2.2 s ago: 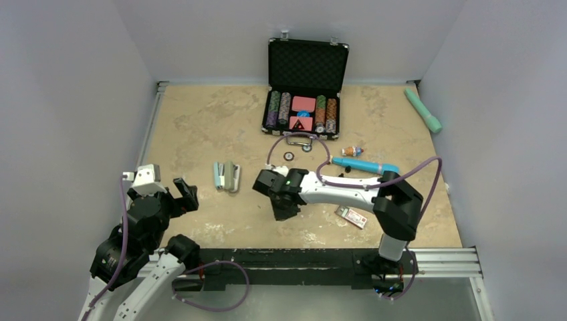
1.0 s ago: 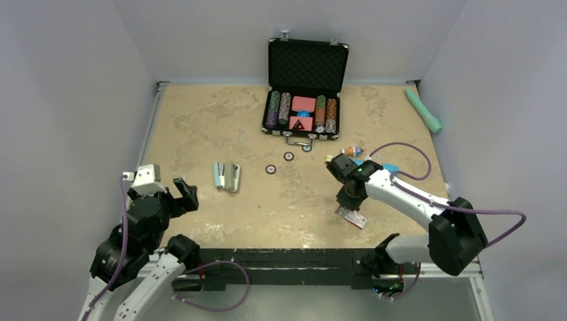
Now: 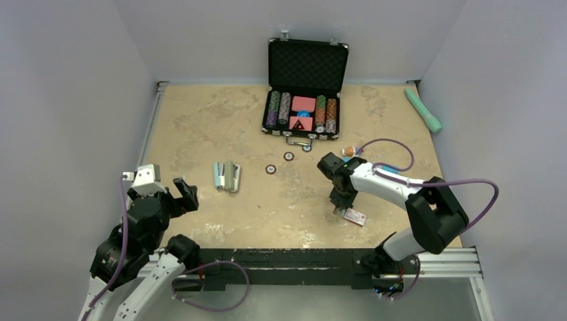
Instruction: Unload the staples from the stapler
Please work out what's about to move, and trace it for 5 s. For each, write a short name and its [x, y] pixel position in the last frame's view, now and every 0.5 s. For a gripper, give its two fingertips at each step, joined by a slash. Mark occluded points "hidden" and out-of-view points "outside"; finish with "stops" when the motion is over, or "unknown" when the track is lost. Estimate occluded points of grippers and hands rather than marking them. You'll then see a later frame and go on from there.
robot's left gripper: [166, 192]/[194, 186] [166, 192]/[195, 186] [166, 192]/[195, 186] [166, 192]/[195, 186] [166, 192]/[195, 186] [166, 192]/[195, 186] [166, 191]/[195, 186] [166, 191]/[195, 186] [167, 191]/[195, 186] [174, 190]/[202, 187] [217, 191]/[239, 191]
robot's right gripper: [339, 206]/[342, 207] [337, 208]/[340, 209] [336, 213]/[338, 214] [340, 214]/[343, 215] [338, 213]/[340, 214] [337, 213]/[340, 214] [336, 212]/[341, 214] [330, 202]/[335, 204] [323, 179]/[331, 183] [353, 173]/[362, 181] [355, 174]/[362, 182]

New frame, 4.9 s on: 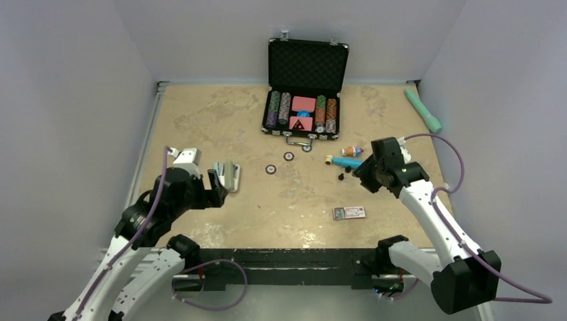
small red and white staple box: [349, 213] [349, 213] [349, 213] [349, 213] [349, 213] [349, 213] [349, 213] [349, 213] [347, 213] [334, 212] [319, 208]
robot's left gripper: [203, 191]/[227, 191] [248, 193]/[267, 194] [274, 200]/[288, 203] [289, 205]/[301, 208] [294, 202]/[306, 206] [317, 211]/[328, 214] [323, 213]/[335, 215] [330, 212]/[335, 213] [331, 213]/[331, 213] [306, 204]/[306, 204] [283, 204]/[299, 204]
robot's right gripper: [354, 174]/[361, 182] [359, 178]/[363, 183] [361, 196]/[362, 197] [369, 198]/[369, 198] [366, 197]/[366, 197] [356, 145]/[377, 163] [360, 149]/[381, 166] [358, 157]/[380, 172] [357, 160]/[380, 173] [351, 171]/[374, 184] [343, 191]/[364, 202]

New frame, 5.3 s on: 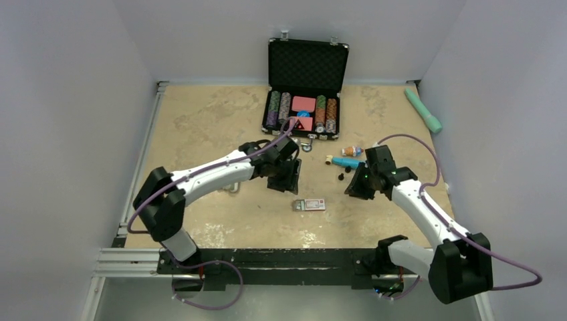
small red and white staple box: [309, 205] [309, 205] [309, 205] [308, 205] [307, 205] [304, 205] [301, 205] [297, 205] [291, 205] stops
robot's left gripper: [285, 190]/[296, 192] [281, 207]/[281, 207] [287, 208]/[287, 208] [290, 209]/[290, 209] [292, 210]/[292, 210] [292, 209]/[292, 209] [292, 209]/[292, 209] [286, 210]/[286, 210] [280, 205]/[280, 205] [273, 180]/[275, 181] [241, 157]/[267, 166]
robot's right gripper: [346, 192]/[349, 194] [331, 196]/[331, 196] [328, 202]/[328, 202] [325, 202]/[325, 202] [321, 201]/[321, 201] [315, 201]/[315, 201] [312, 202]/[312, 202] [304, 202]/[304, 202] [300, 201]/[300, 201] [293, 177]/[306, 176] [299, 154]/[324, 152]

